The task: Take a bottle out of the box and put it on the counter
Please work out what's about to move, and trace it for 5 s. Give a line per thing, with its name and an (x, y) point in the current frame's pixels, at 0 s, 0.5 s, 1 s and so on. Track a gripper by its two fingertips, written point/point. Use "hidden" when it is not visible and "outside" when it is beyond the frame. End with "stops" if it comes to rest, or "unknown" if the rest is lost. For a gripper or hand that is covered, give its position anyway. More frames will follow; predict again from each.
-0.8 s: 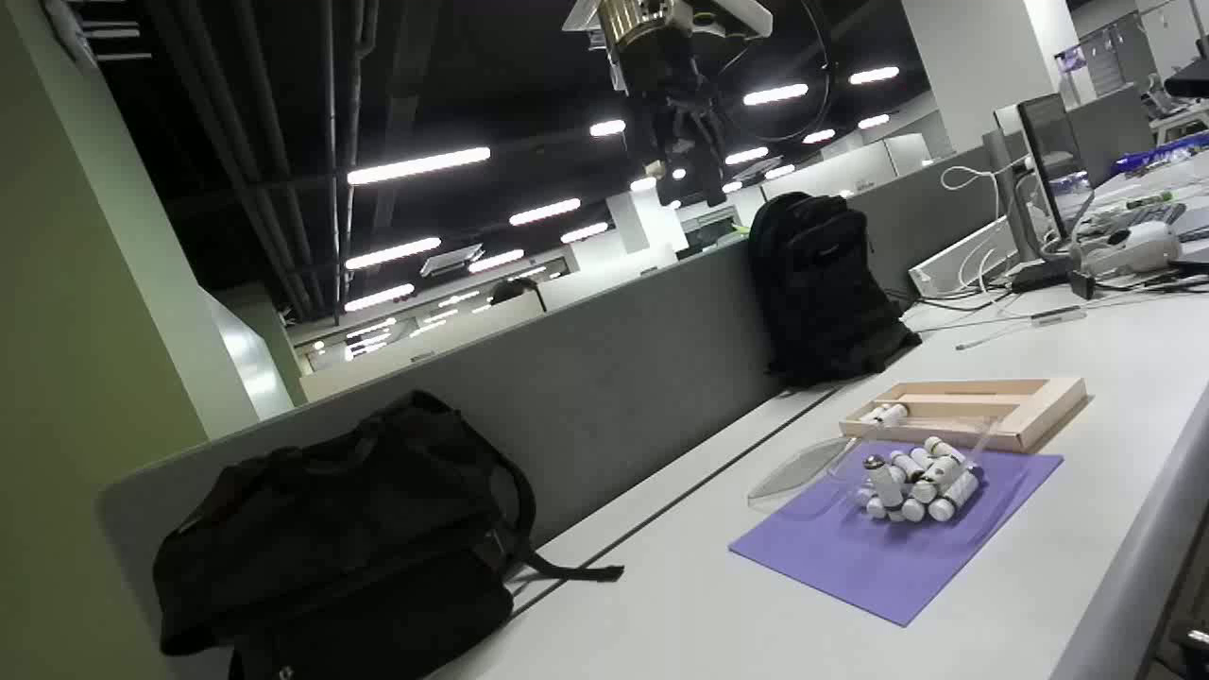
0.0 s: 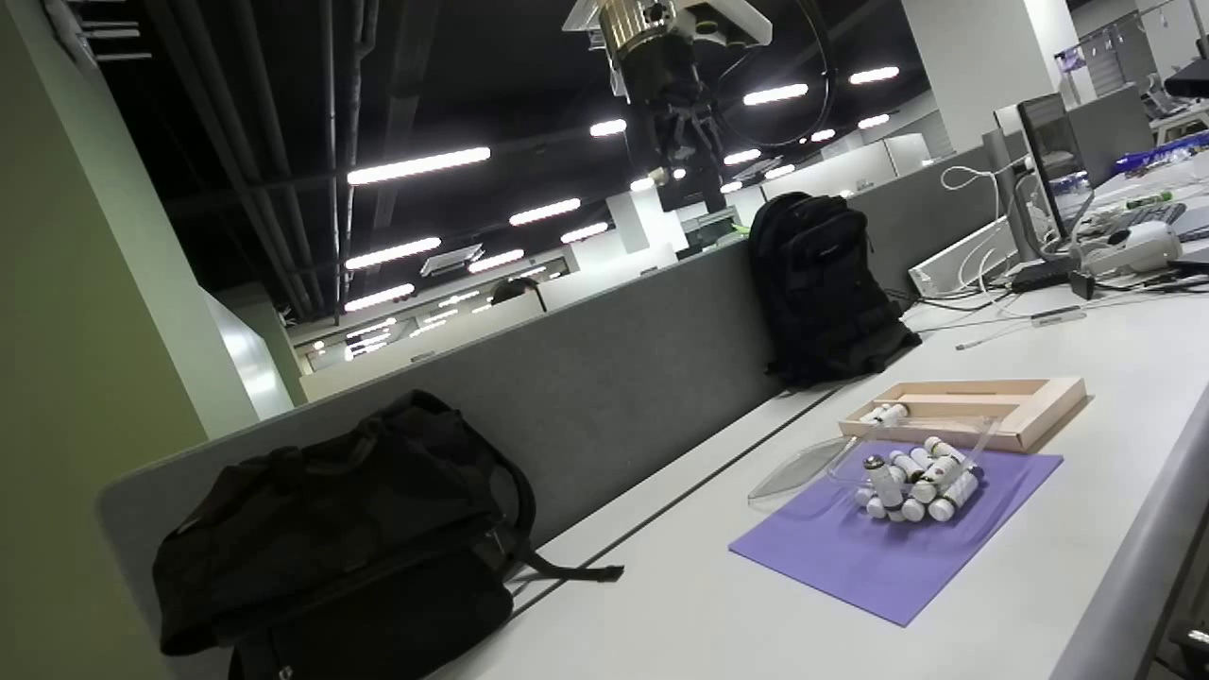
small white bottle with dark cap: (882, 480) (882, 480) (882, 480) (882, 480) (882, 480) (882, 481) (884, 481) (886, 459) (874, 396) (934, 349) (980, 323)
gripper: (715, 210)/(676, 208) (758, 295)/(731, 305) (843, 333)/(820, 350) (851, 349)/(829, 368) (890, 411)/(870, 436) (898, 440)/(884, 467) (881, 463)/(875, 479) (884, 454)/(879, 463) (866, 382)/(858, 388) (926, 333)/(920, 343) (971, 308)/(966, 321)

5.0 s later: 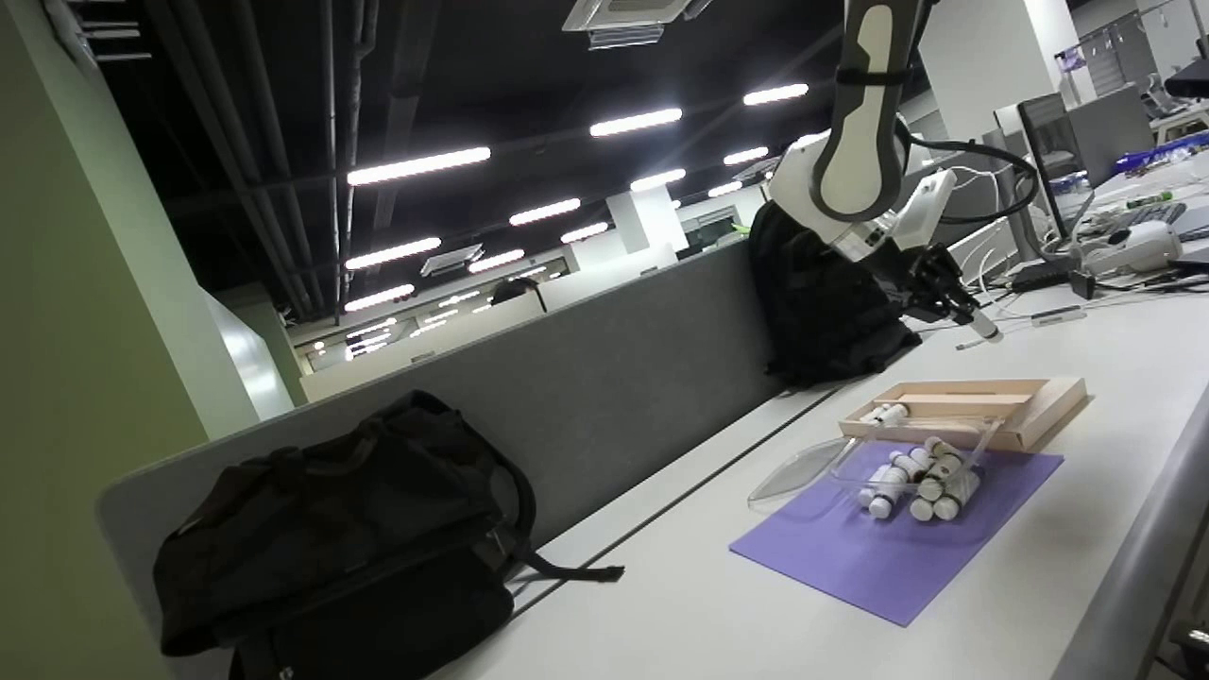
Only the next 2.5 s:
small white bottle with dark cap: (980, 323) (1021, 298) (1018, 306) (1013, 333) (1023, 347) (1033, 360)
gripper: (971, 308)/(966, 321) (1015, 280)/(1007, 293) (1008, 288)/(1002, 301) (1006, 320)/(998, 333) (997, 316)/(988, 329) (1007, 316)/(986, 344)

